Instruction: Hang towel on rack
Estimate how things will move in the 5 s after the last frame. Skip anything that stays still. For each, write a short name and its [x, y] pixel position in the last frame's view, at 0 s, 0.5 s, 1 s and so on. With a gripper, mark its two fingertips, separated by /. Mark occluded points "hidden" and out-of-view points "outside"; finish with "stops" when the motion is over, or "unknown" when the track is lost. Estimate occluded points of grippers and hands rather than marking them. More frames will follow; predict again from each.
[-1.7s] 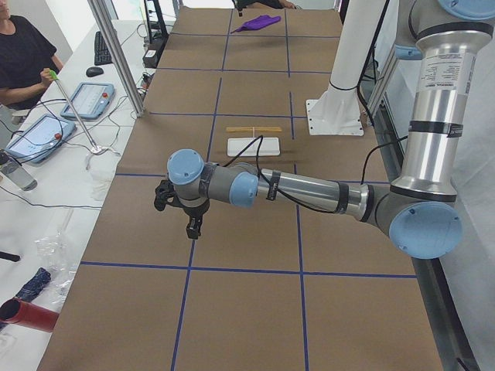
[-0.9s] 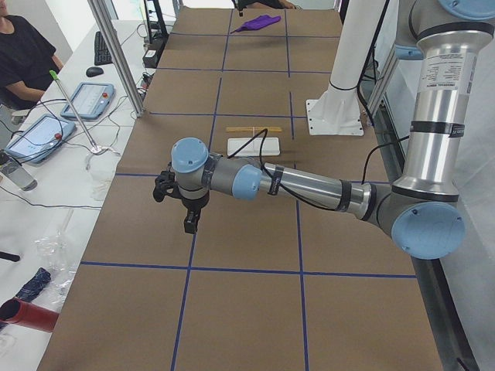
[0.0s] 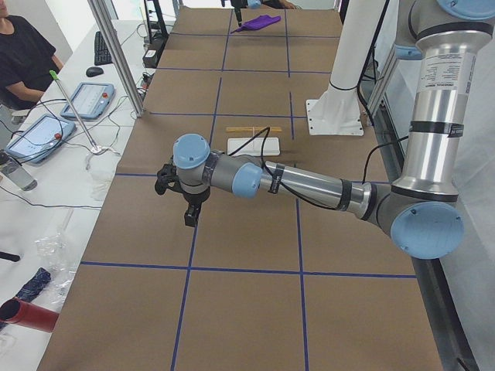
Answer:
purple towel: [258, 23] [258, 23] [258, 23] [256, 24] [245, 27] [243, 35] [250, 56] [258, 78] [259, 81] [260, 84] [261, 87]
robot's left gripper: [194, 222]/[203, 197] [194, 221]/[203, 196] [195, 219]/[203, 195] [195, 219]/[204, 195] [199, 210]/[208, 185] [210, 179]/[216, 156] [219, 135]/[223, 113] [234, 103]/[231, 82] [244, 88]/[238, 69] [249, 77]/[242, 60] [254, 73]/[248, 58]
robot's right gripper: [241, 24]/[240, 18] [244, 28]/[242, 22] [246, 30]/[244, 25] [242, 27]/[242, 27] [236, 17]/[236, 17] [243, 21]/[243, 21] [249, 40]/[249, 40] [256, 56]/[256, 56] [262, 63]/[262, 63] stops

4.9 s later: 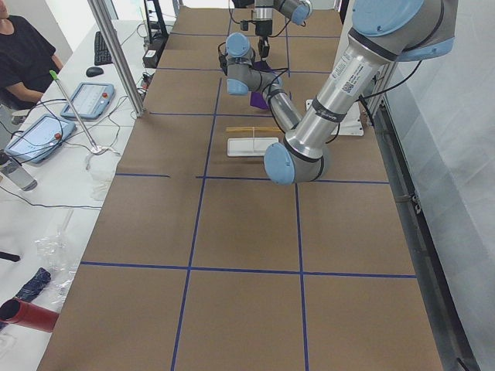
purple towel: [261, 87] [262, 87] [262, 87] [262, 87] [257, 95] [251, 102] hidden hidden [243, 138] [244, 142] [244, 143]
robot's left gripper: [253, 74]/[247, 58] [257, 73]/[251, 59] [257, 69]/[255, 62] [256, 66]/[256, 65] [256, 66]/[256, 66] [250, 76]/[249, 75] [239, 103]/[239, 103] [238, 131]/[238, 131] [238, 152]/[238, 151] [239, 165]/[237, 148] [233, 197]/[238, 176]
robot's right gripper: [263, 67]/[263, 66] [263, 66]/[263, 66] [263, 66]/[263, 66] [263, 66]/[263, 65] [263, 63]/[260, 59] [263, 54]/[260, 49] [257, 50]/[256, 45] [255, 49]/[254, 44] [253, 49]/[253, 43] [250, 46]/[250, 40] [245, 31]/[246, 23]

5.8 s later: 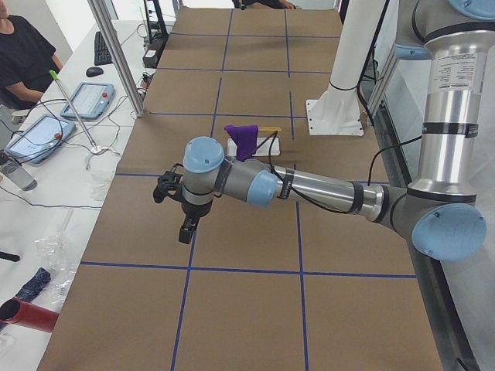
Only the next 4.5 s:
robot's left gripper: [188, 240]/[199, 216] [198, 243]/[205, 215] [202, 247]/[209, 219] [206, 248]/[214, 221] [207, 246]/[215, 220] [209, 243]/[217, 217] [209, 241]/[217, 216] [209, 241]/[217, 215] [207, 237]/[216, 212] [203, 234]/[214, 210]

